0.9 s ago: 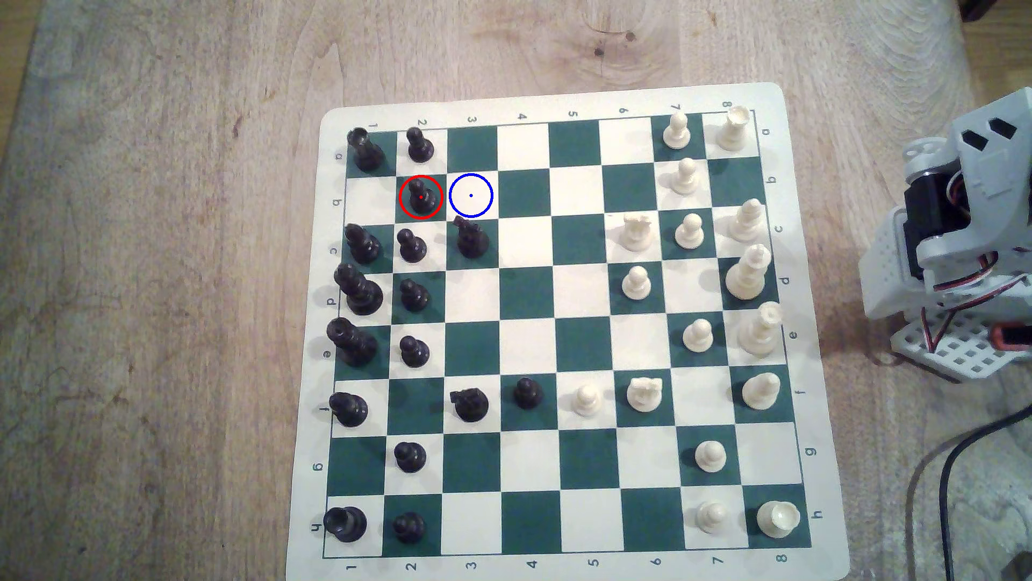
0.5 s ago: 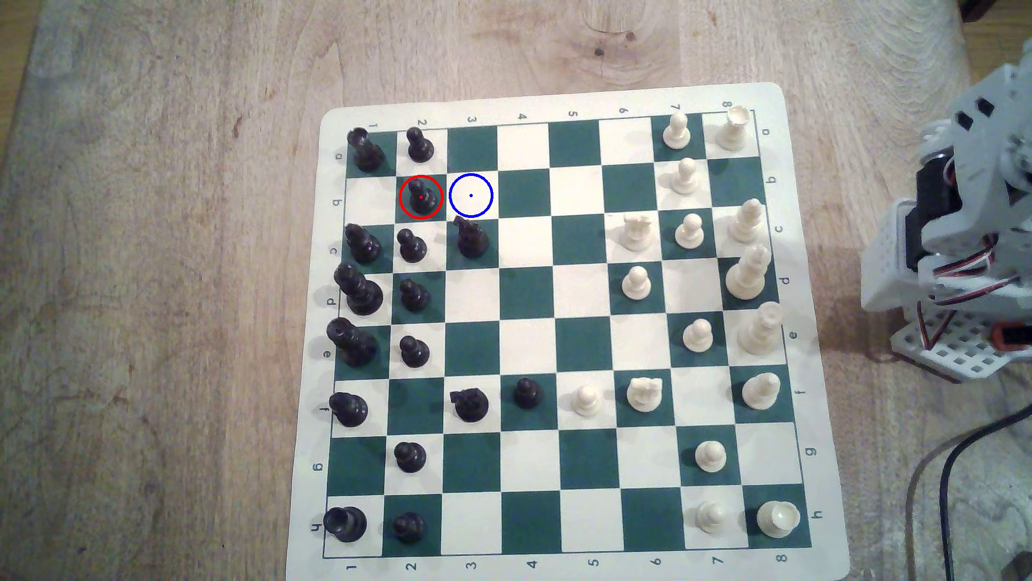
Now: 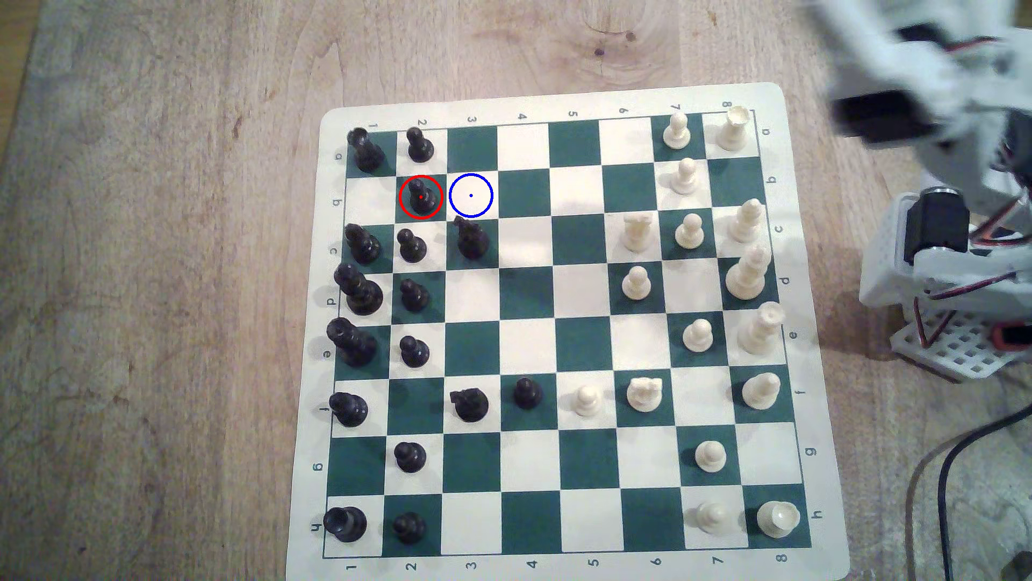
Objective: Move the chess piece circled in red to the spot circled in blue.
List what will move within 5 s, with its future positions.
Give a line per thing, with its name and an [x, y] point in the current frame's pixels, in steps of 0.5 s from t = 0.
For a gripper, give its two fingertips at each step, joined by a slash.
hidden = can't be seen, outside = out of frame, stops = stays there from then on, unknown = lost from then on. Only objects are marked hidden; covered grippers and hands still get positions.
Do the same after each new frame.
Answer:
gripper: outside [529, 75]/[529, 78] [505, 148]/[503, 157] [465, 146]/[457, 171] [437, 164]/[429, 188] [434, 181]/[425, 206] [431, 196]/[423, 220] [412, 185]/[404, 207] [410, 173]/[403, 191] [414, 181]/[408, 199] [410, 188]/[405, 203]

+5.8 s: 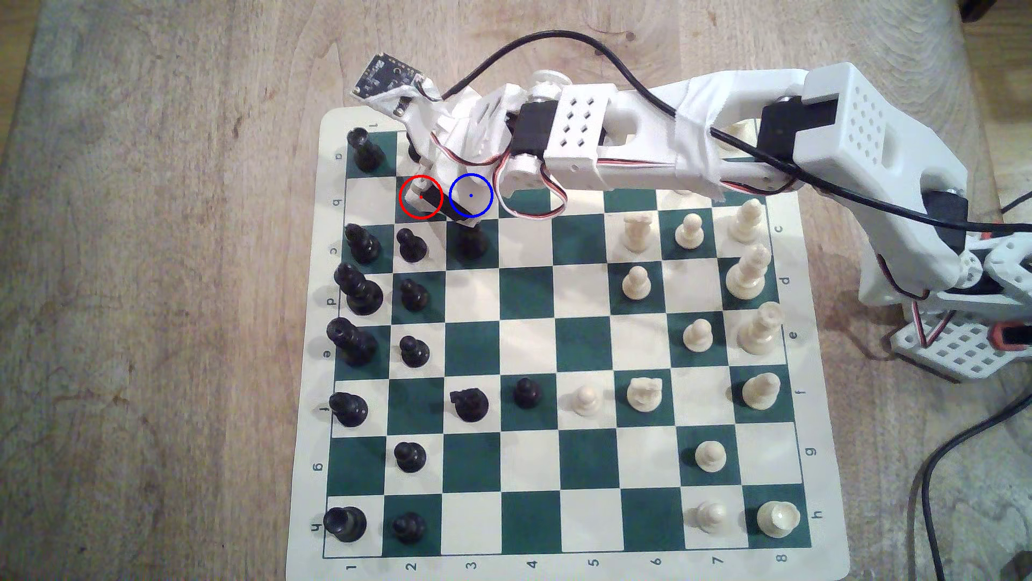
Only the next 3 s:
gripper: [411, 187]/[410, 191] [405, 167]/[403, 171] [437, 188]/[435, 192] [448, 180]/[447, 184] [452, 182]/[450, 188] [453, 184]/[447, 204] [435, 142]/[427, 162]

